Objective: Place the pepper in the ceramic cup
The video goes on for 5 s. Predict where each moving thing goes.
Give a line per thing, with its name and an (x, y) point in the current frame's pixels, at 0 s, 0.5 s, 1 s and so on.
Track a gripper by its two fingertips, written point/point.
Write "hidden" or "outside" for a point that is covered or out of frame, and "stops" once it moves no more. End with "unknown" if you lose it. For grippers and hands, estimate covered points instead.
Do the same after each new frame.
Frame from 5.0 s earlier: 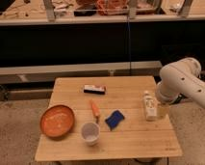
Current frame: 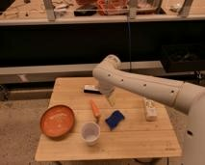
robot's right gripper: (111, 107)/(96, 92) (109, 107)/(94, 94) (108, 109)/(93, 97) (108, 110)/(92, 99) (107, 111)/(91, 100) (106, 113)/(90, 103) (105, 115)/(89, 105) (105, 116)/(89, 107) (105, 116)/(89, 107) (102, 115)/(91, 109) (97, 111)/(95, 110)

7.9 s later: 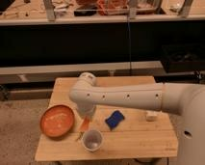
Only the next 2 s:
orange pepper: (85, 125) (85, 130) (84, 121) (84, 125) (84, 129)
robot's right gripper: (87, 121)/(86, 121) (87, 125)/(85, 125) (86, 117)/(84, 116) (84, 117)/(83, 117) (87, 124)/(85, 123)

